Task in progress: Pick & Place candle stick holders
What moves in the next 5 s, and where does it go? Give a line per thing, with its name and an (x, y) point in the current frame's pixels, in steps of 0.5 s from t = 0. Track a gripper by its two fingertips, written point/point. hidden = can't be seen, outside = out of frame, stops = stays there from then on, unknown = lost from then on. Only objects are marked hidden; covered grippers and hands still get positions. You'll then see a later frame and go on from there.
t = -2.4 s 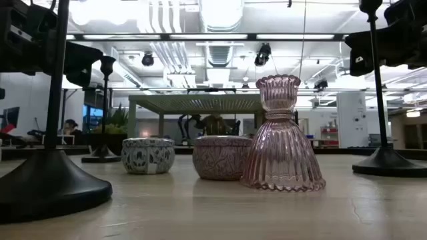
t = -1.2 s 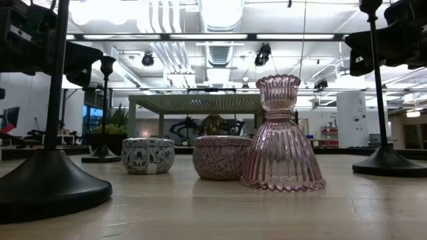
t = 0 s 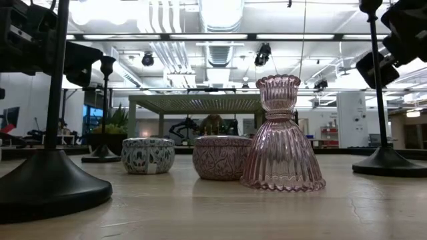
black candlestick holder: (382, 88) (382, 88) (382, 88) (382, 88) (382, 88) (380, 75) (343, 39) (299, 17) (268, 26) (254, 45) (247, 63)
robot's right gripper: (402, 17)/(395, 23) (402, 29)/(377, 48) (388, 25)/(363, 42) (393, 18)/(365, 37) (375, 12)/(353, 25) (364, 21)/(362, 23) outside outside outside (243, 24)/(243, 24) (238, 44)/(238, 44)

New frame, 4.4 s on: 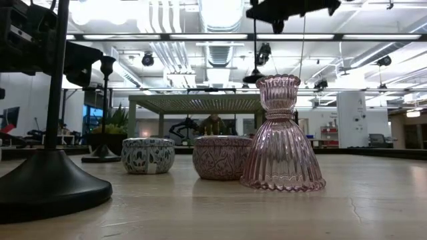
black candlestick holder: (255, 42) (248, 59) (246, 66) stops
robot's right gripper: (245, 15)/(245, 15) (238, 39)/(238, 39) (237, 50)/(238, 50) (238, 51)/(239, 54) (239, 54)/(241, 59) (248, 50)/(250, 57) (262, 44)/(259, 55) (270, 7)/(254, 27) outside/(237, 1) outside/(174, 18) outside/(94, 16)

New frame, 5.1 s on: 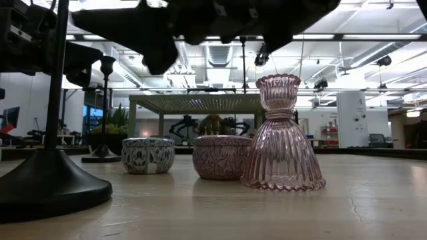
black candlestick holder: (55, 90) (55, 90) (65, 71) (90, 23) (185, 0) (205, 36) (211, 55) (205, 60) (205, 66) (207, 70) (207, 71)
robot's right gripper: outside/(78, 11) outside outside outside outside (201, 14)/(201, 15) (207, 42)/(208, 42) (202, 40)/(203, 41) (202, 51)/(203, 51) (204, 53)/(206, 54) (203, 53)/(207, 54)

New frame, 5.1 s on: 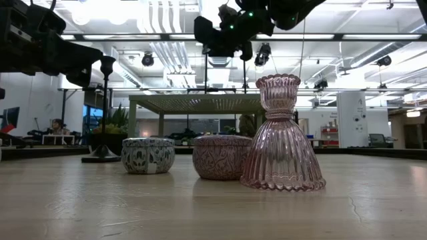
robot's right gripper: (202, 53)/(207, 54) (200, 54)/(208, 56) (198, 53)/(208, 54) (195, 71)/(198, 71) (201, 83)/(201, 83) (200, 102)/(200, 102) (204, 103)/(204, 103) (203, 102)/(203, 102) (191, 55)/(191, 55) outside outside

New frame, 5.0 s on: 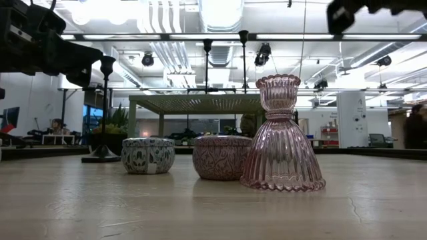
robot's left gripper: (101, 64)/(99, 63) (101, 64)/(99, 63) (101, 64)/(99, 63) (101, 64)/(99, 63) (106, 51)/(104, 49) (106, 41)/(104, 38) (94, 83)/(93, 80) (95, 112)/(95, 93) (77, 112)/(75, 93) (87, 97)/(88, 86) (92, 113)/(96, 106)
robot's right gripper: outside (347, 4)/(347, 4) (358, 13)/(358, 13) (359, 13)/(359, 13) (359, 13)/(359, 13) (359, 14)/(359, 14) (359, 14)/(359, 14) (359, 16)/(359, 16) stops

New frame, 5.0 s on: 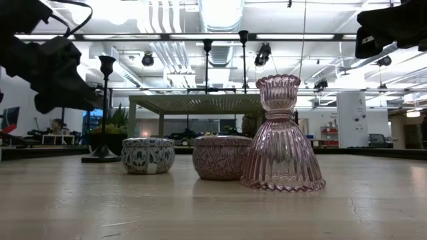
short black candlestick holder: (104, 110) (108, 109) (105, 110) (105, 109) (108, 100) (118, 59) (132, 31) (162, 55) (178, 62) (180, 71) (179, 74)
robot's left gripper: (92, 113)/(96, 106) (104, 105)/(107, 99) (106, 101)/(109, 95) (110, 96)/(111, 94) (114, 82)/(114, 81) (113, 13)/(113, 13) (142, 8)/(142, 7) (166, 42)/(167, 42) (182, 43)/(183, 42) (183, 57)/(184, 57) (182, 60)/(184, 60)

